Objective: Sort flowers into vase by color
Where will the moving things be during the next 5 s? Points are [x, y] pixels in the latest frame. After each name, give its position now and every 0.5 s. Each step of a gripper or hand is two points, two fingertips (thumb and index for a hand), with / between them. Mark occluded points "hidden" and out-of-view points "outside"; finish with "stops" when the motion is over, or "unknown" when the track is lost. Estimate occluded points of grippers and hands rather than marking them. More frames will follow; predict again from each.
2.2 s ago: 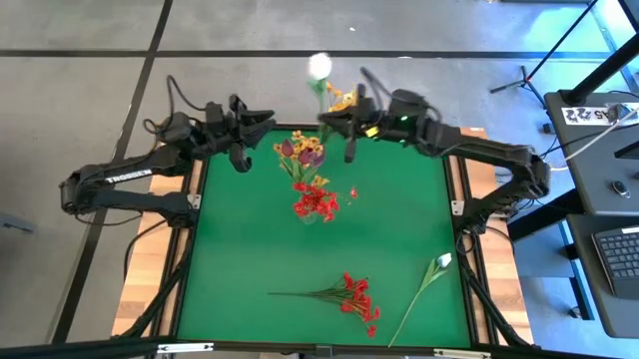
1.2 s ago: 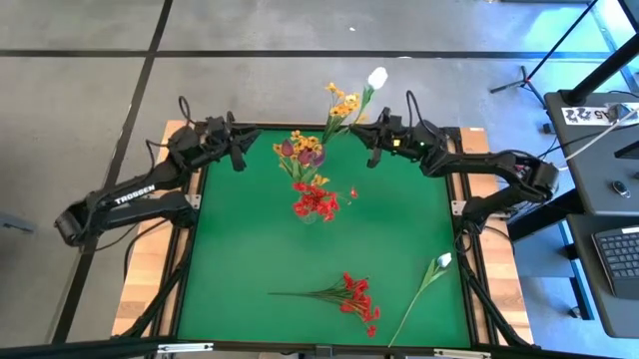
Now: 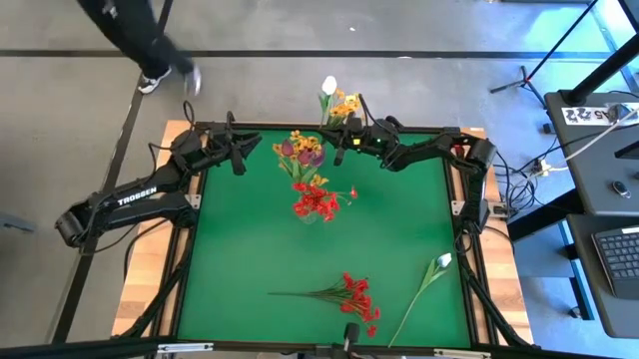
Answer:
white tulip: [326, 112] [325, 109] [321, 124] [317, 146] [315, 154] stops
passerby's hand: outside [82, 115]/[72, 124] [51, 184]/[45, 197] outside outside outside outside outside outside outside outside
robot's left gripper: [259, 133]/[261, 138] [259, 135]/[262, 139] [259, 135]/[262, 140] [260, 138]/[262, 142] [260, 139]/[263, 143] [260, 142]/[263, 145] [265, 150]/[267, 154] [272, 168]/[273, 172] [274, 172]/[275, 177] stops
robot's right gripper: [318, 129]/[318, 129] [319, 126]/[319, 126] [319, 136]/[320, 134] [327, 142]/[332, 131] [360, 152]/[367, 141] [394, 208]/[402, 197] [401, 243]/[412, 234] [408, 290]/[421, 282] [420, 298]/[436, 294] [417, 292]/[433, 289] [415, 290]/[430, 287]

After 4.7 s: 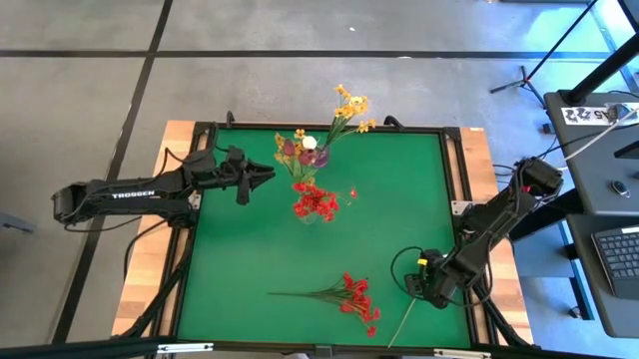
white tulip: [421, 288] [420, 286] [410, 282] [393, 253] [389, 209] [382, 166] [365, 133] [348, 115] [342, 115] [341, 124] [343, 127]
robot's right gripper: [417, 293]/[433, 291] [416, 286]/[428, 283] [407, 281]/[408, 281] [391, 255]/[391, 254] [382, 222]/[382, 222] [381, 168]/[381, 168] [359, 138]/[359, 138] [343, 117]/[343, 117] [335, 113]/[335, 113] [334, 128]/[335, 127] [334, 139]/[339, 129]

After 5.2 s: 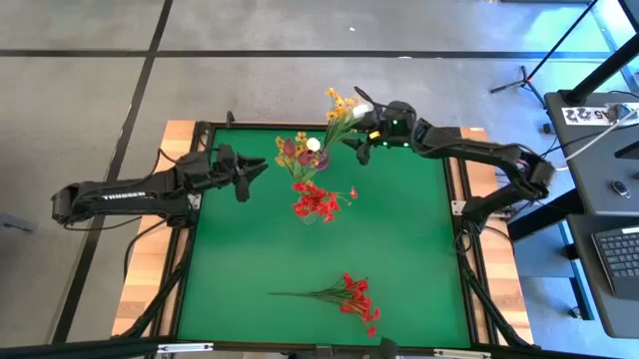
red flower bunch: [340, 298] [340, 298] [340, 298] [340, 298] [340, 298] [340, 298] [340, 298] [340, 298] [340, 290] [333, 264] [316, 236]
robot's left gripper: [265, 161]/[268, 166] [255, 145]/[257, 151] [261, 163]/[261, 171] [296, 235]/[294, 245] [304, 276]/[302, 285] [307, 277]/[306, 289] [315, 284]/[314, 302] [312, 284]/[312, 298] [309, 283]/[309, 284] [307, 270]/[307, 270] [285, 238]/[285, 238]
robot's right gripper: [341, 140]/[347, 127] [364, 146]/[370, 130] [391, 141]/[401, 125] [393, 150]/[402, 135] [391, 166]/[400, 154] [387, 173]/[395, 162] [385, 170]/[393, 159] [385, 170]/[393, 159] [379, 170]/[386, 160] stops

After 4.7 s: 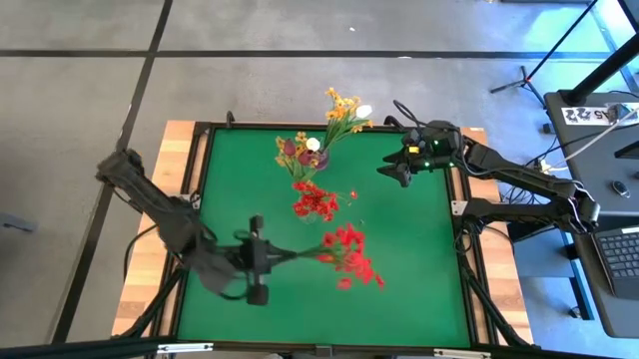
red flower bunch: [327, 255] [308, 224] [288, 192] [269, 161] [280, 161] [301, 163] [312, 163] [321, 168] [328, 178] [326, 182] [321, 183]
robot's left gripper: [296, 256]/[296, 257] [284, 218]/[284, 218] [277, 195]/[277, 195] [274, 183]/[274, 183] [281, 185]/[281, 185] [297, 180]/[297, 180] [313, 185]/[313, 185] [317, 186]/[317, 186] [319, 190]/[319, 191] [319, 195]/[319, 200] [303, 190]/[304, 199]

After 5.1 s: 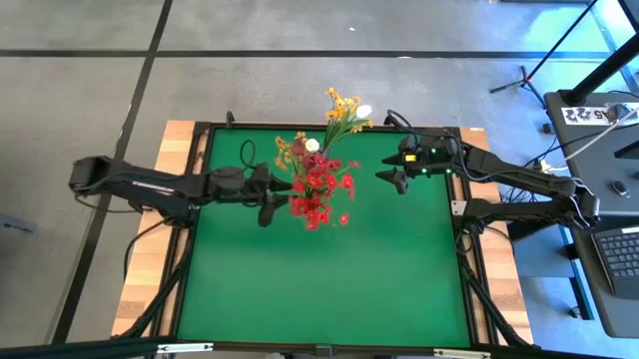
robot's left gripper: [297, 189]/[298, 198] [259, 168]/[263, 176] [238, 162]/[239, 166] [242, 163]/[242, 163] [246, 167]/[246, 167] stops
robot's right gripper: [376, 174]/[382, 162] [397, 174]/[404, 159] [406, 189]/[410, 173] [406, 185]/[412, 168] [405, 193]/[409, 174] [400, 196]/[405, 179] stops

